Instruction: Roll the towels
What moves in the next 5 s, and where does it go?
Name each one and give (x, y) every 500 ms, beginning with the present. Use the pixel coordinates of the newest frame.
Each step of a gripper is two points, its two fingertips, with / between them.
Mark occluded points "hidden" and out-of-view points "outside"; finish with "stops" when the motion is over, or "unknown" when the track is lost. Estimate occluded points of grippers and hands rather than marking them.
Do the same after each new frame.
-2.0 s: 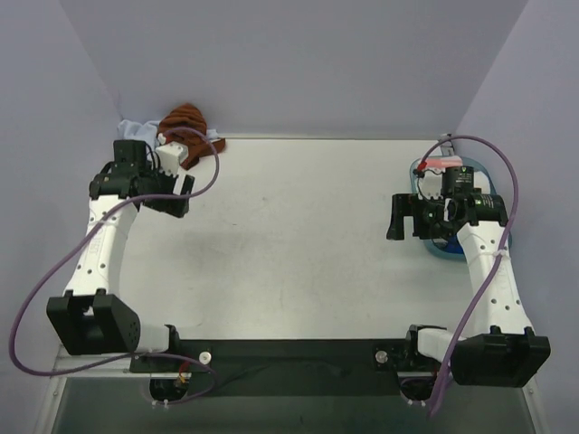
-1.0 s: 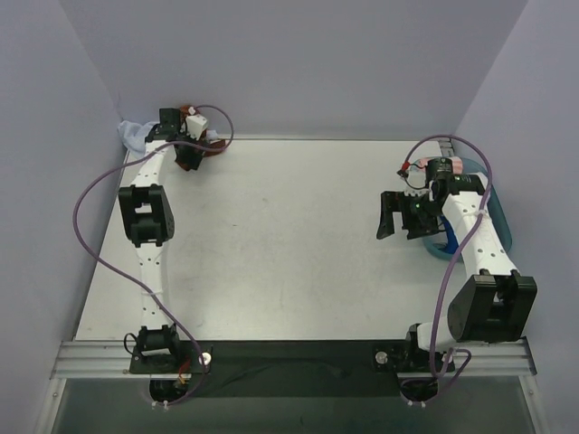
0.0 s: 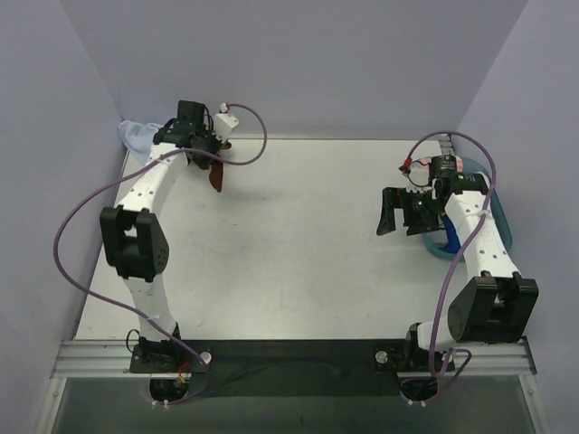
brown towel: (206, 156) (254, 191) (281, 217) (293, 230) (286, 236) (278, 244) (275, 246) (275, 246) (276, 245) (280, 223) (285, 191)
light blue towel: (160, 142) (168, 144) stops
robot's left gripper: (211, 160)/(211, 160) (286, 228)/(293, 246) (239, 172)/(252, 180) (238, 198)/(240, 199) (202, 228)/(219, 239) (193, 200)/(211, 206) (200, 195)/(215, 199) (203, 199)/(217, 203) (215, 198)/(218, 199) (210, 187)/(210, 187) (165, 145)/(165, 145)
robot's right gripper: (378, 233)/(408, 233) (382, 230)/(410, 232) (358, 248)/(381, 246) (358, 272)/(375, 266) (366, 259)/(380, 254) (366, 252)/(381, 250) (368, 265)/(383, 265) (370, 265)/(378, 266) (373, 264)/(375, 265) (381, 240)/(383, 240) (401, 197)/(404, 196)

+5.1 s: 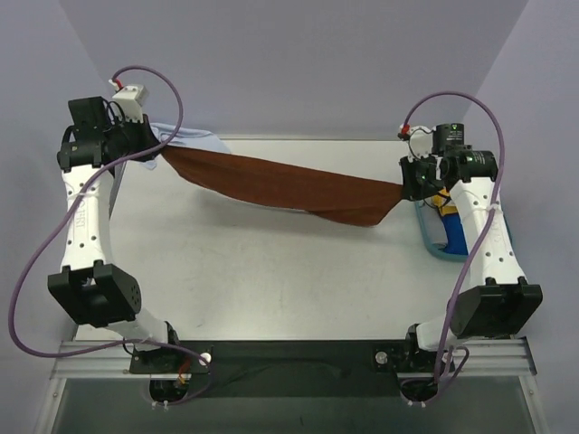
brown towel: (286, 186) (283, 235) (280, 268) (280, 262) (281, 243) (281, 235) (281, 236) stops
robot's left gripper: (163, 147)/(163, 147) (141, 192)/(141, 192) (145, 237)/(145, 237) (169, 226)/(169, 226) (185, 208)/(185, 208) (175, 197)/(195, 197) (186, 240)/(194, 243) (189, 259)/(196, 262) (182, 263)/(192, 267) (178, 259)/(188, 263) (172, 278)/(179, 280)
robot's right gripper: (404, 196)/(407, 195) (433, 217)/(437, 216) (418, 244)/(421, 242) (387, 226)/(389, 225) (376, 208)/(378, 207) (378, 206)/(393, 201) (377, 259)/(379, 258) (371, 270)/(373, 269) (374, 271)/(380, 269) (377, 270)/(380, 268) (382, 284)/(385, 282)

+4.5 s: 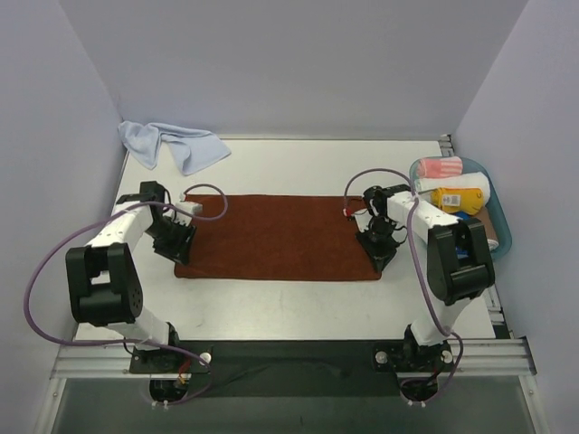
brown towel: (279, 238) (280, 240) (281, 241) (282, 243) (279, 248) stops
robot's left gripper: (178, 261)/(187, 264) (172, 279)/(178, 281) (179, 268)/(186, 271) (185, 277)/(189, 279) (176, 285)/(180, 286) (169, 234)/(185, 242) (174, 199)/(188, 202) (176, 202)/(191, 203) (178, 202)/(192, 203) (183, 204)/(194, 205) (191, 205)/(191, 205)
robot's right gripper: (377, 272)/(380, 270) (382, 285)/(386, 283) (384, 288)/(387, 286) (383, 288)/(387, 286) (382, 294)/(387, 290) (368, 240)/(381, 233) (375, 208)/(382, 207) (367, 208)/(375, 207) (369, 209)/(371, 209) stops

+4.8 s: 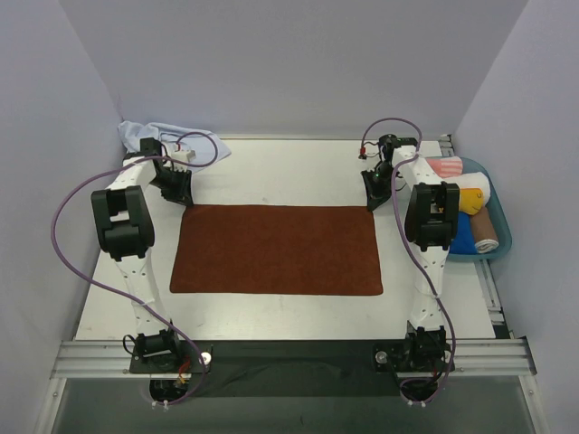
brown towel: (278, 250) (278, 241) (278, 232) (277, 242) (276, 247) stops
robot's left gripper: (189, 204)/(193, 205) (190, 197)/(190, 197) (188, 184)/(188, 184) (180, 202)/(180, 202) (181, 241)/(181, 241) (180, 237)/(180, 237) (175, 235)/(175, 235) (178, 253)/(178, 253) (179, 252)/(179, 252) (179, 246)/(179, 246) (178, 247)/(178, 247)
robot's right gripper: (368, 210)/(370, 210) (370, 207)/(372, 207) (373, 192)/(375, 192) (379, 208)/(382, 207) (379, 238)/(381, 237) (378, 242)/(380, 242) (383, 246)/(385, 245) (377, 261)/(379, 260) (377, 246)/(379, 246) (379, 241)/(381, 241) (381, 252)/(383, 252)

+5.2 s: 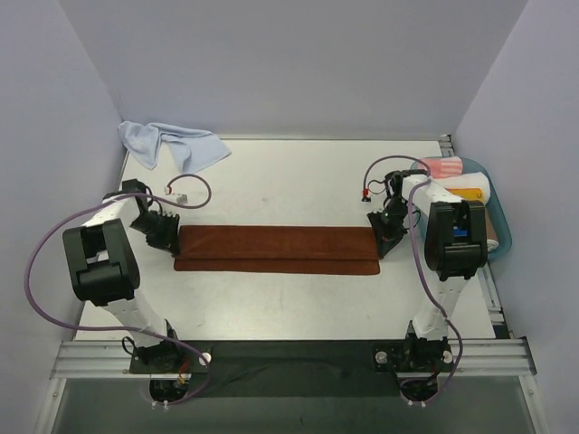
robot's left gripper: (179, 252)/(179, 252) (174, 257)/(178, 259) (174, 252)/(180, 254) (178, 265)/(184, 267) (178, 264)/(185, 266) (180, 263)/(187, 264) (179, 259)/(189, 262) (182, 264)/(192, 268) (183, 265)/(193, 268) (183, 265)/(193, 268) (182, 261)/(194, 264)
robot's right gripper: (380, 255)/(382, 255) (383, 266)/(388, 264) (377, 259)/(382, 257) (369, 275)/(374, 273) (371, 274)/(378, 271) (371, 255)/(379, 252) (376, 251)/(385, 245) (375, 255)/(382, 250) (379, 257)/(383, 254) (382, 253)/(384, 251) (374, 251)/(386, 248)

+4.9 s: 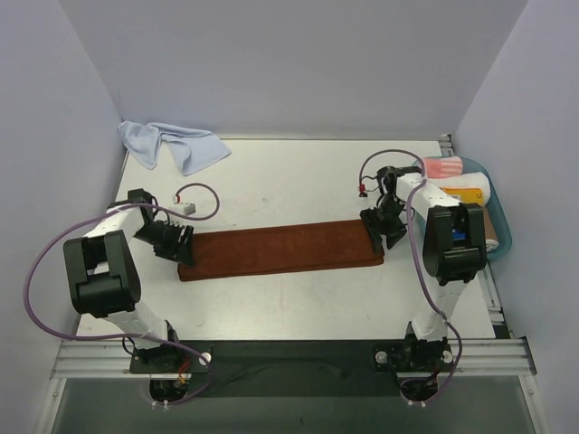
brown towel: (281, 250) (282, 249) (291, 248) (282, 250) (273, 250) (265, 250) stops
robot's left gripper: (182, 261)/(194, 264) (181, 258)/(195, 262) (181, 255)/(195, 258) (199, 252)/(204, 253) (207, 258)/(211, 258) (208, 258)/(213, 258) (208, 259)/(213, 258) (208, 259)/(213, 258) (208, 259)/(214, 258) (207, 248)/(214, 247) (207, 239)/(214, 239)
robot's right gripper: (375, 252)/(387, 248) (373, 252)/(382, 251) (383, 247)/(385, 247) (359, 235)/(361, 234) (318, 237)/(321, 236) (289, 243)/(291, 241) (279, 250)/(281, 248) (276, 253)/(278, 252) (273, 252)/(278, 249) (282, 238)/(288, 235) (294, 246)/(306, 243)

